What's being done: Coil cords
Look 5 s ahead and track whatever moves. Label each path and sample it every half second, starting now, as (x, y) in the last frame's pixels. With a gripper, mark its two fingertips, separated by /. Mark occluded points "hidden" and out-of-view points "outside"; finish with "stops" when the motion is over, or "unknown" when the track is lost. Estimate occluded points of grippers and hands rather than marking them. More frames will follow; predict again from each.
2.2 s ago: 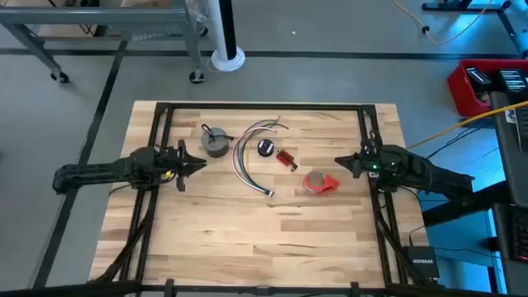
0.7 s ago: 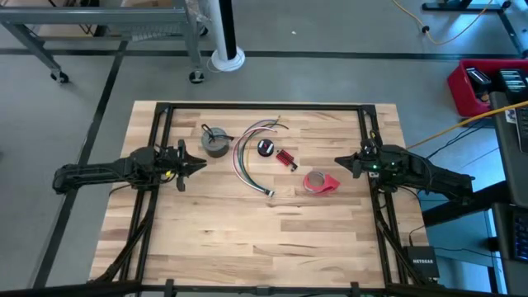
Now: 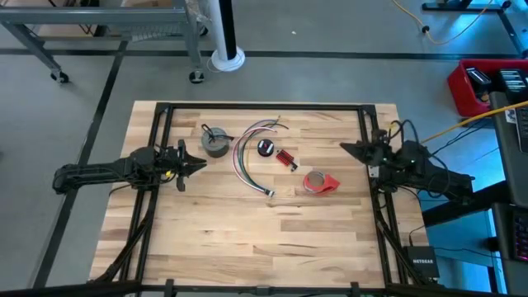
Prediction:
robot's left gripper: (207, 162)/(207, 165) (207, 162)/(207, 165) (206, 157)/(206, 159) (205, 148)/(206, 150) (213, 154)/(213, 156) stops
robot's right gripper: (340, 144)/(340, 144) (342, 140)/(341, 140) (328, 145)/(328, 144) (308, 142)/(310, 143) (282, 147)/(288, 147) (271, 142)/(277, 142) (271, 147)/(277, 147) (269, 149)/(275, 149) (266, 149)/(271, 149) (261, 148)/(266, 149) (263, 147)/(263, 147)

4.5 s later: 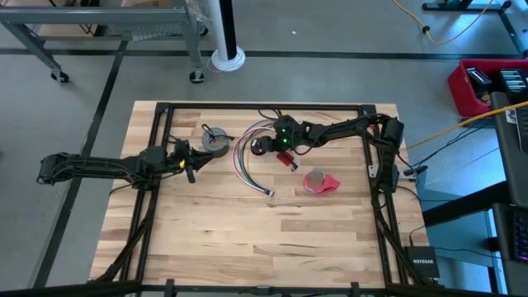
black spool of red wire: (258, 147) (257, 148) (255, 148) (255, 153) (255, 153) (254, 153) (253, 153) (255, 160) (259, 170) stops
robot's right gripper: (261, 148)/(266, 149) (263, 147)/(263, 147) (262, 150)/(262, 150) (263, 156)/(263, 156) (260, 154)/(262, 154) (259, 153)/(265, 153) (258, 150)/(265, 151) (251, 151)/(257, 153) (254, 155)/(256, 155) (257, 156)/(258, 156) (259, 165)/(260, 166)

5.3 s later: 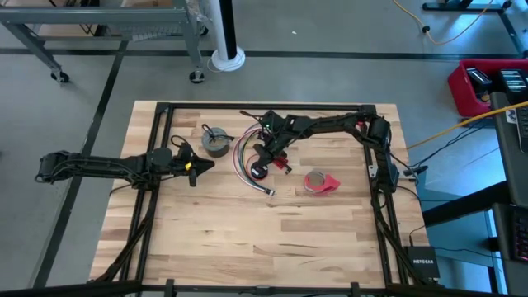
black spool of red wire: (259, 170) (259, 170) (259, 170) (259, 170) (258, 170) (257, 170) (257, 172) (256, 167) (258, 151) (264, 135) (273, 127)
robot's right gripper: (256, 167)/(257, 167) (254, 177)/(255, 177) (252, 176)/(259, 177) (264, 178)/(272, 178) (261, 169)/(269, 168) (257, 166)/(264, 165) (255, 175)/(262, 174) (256, 175)/(257, 175) (258, 159)/(259, 159) (264, 132)/(265, 132) (281, 121)/(282, 121)

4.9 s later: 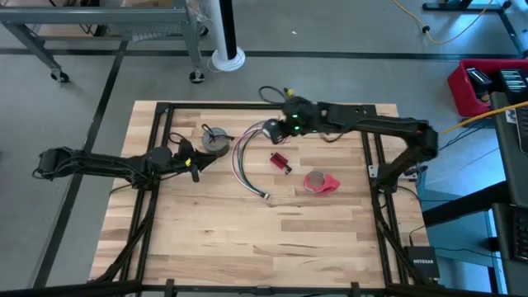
black spool of red wire: (272, 129) (274, 120) (267, 125) (266, 125) (264, 125) (262, 126) (259, 128) (261, 137) (270, 130) (277, 120) (280, 109)
robot's left gripper: (217, 157)/(217, 158) (229, 153)/(230, 155) (258, 156)/(259, 159) (261, 155)/(262, 158) (258, 144)/(261, 153) (257, 138)/(260, 146) (263, 144)/(264, 146) (262, 133)/(262, 133) (261, 124)/(261, 124) (247, 118)/(247, 118) (254, 151)/(254, 151)
robot's right gripper: (276, 127)/(277, 127) (277, 120)/(277, 120) (271, 124)/(272, 124) (271, 124)/(271, 124) (269, 125)/(269, 124) (266, 125)/(266, 125) (265, 125)/(265, 125) (264, 136)/(265, 135) (273, 133)/(273, 132) (289, 112)/(290, 111) (287, 101)/(288, 101)

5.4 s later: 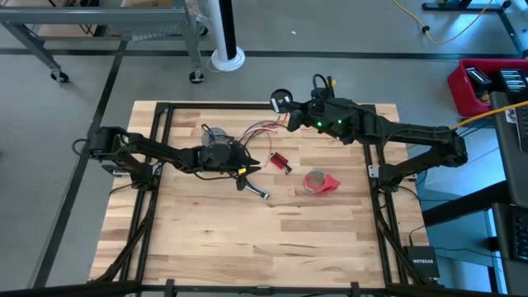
black spool of red wire: (281, 101) (285, 126) (283, 145) (276, 152) (273, 152) (272, 149) (262, 133) (260, 133) (260, 137) (261, 139) (262, 142)
robot's left gripper: (260, 164)/(261, 168) (263, 164)/(264, 172) (265, 154)/(266, 160) (267, 148)/(269, 153) (268, 149)/(270, 154) (269, 150)/(269, 150) (257, 133)/(257, 133) (257, 137)/(257, 137) (257, 137)/(257, 137) stops
robot's right gripper: (285, 102)/(286, 102) (294, 119)/(295, 119) (288, 147)/(289, 147) (279, 152)/(279, 152) (275, 151)/(276, 151) (274, 151)/(276, 149) (290, 142)/(292, 140) (283, 154)/(286, 152) (279, 152)/(282, 150) stops

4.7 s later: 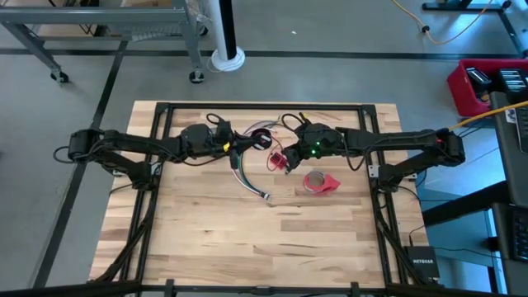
black spool of red wire: (262, 139) (262, 144) (263, 153) (263, 157) (262, 159) (261, 160) (260, 152) (251, 150) (236, 154) (237, 166) (242, 180)
robot's left gripper: (258, 140)/(258, 140) (258, 145)/(258, 145) (259, 156)/(259, 156) (258, 160)/(258, 160) (258, 160)/(258, 160) (258, 158)/(258, 158) (259, 151)/(259, 151) (258, 139)/(258, 139) (240, 149)/(240, 149) (238, 174)/(238, 174) (241, 187)/(241, 187)
robot's right gripper: (282, 152)/(285, 150) (278, 147)/(279, 147) (274, 131)/(275, 130) (263, 134)/(263, 134) (256, 148)/(256, 148) (256, 163)/(256, 163) (258, 173)/(258, 173) (271, 184)/(271, 184) (281, 172)/(281, 172) (270, 139)/(270, 139) (272, 122)/(272, 122)

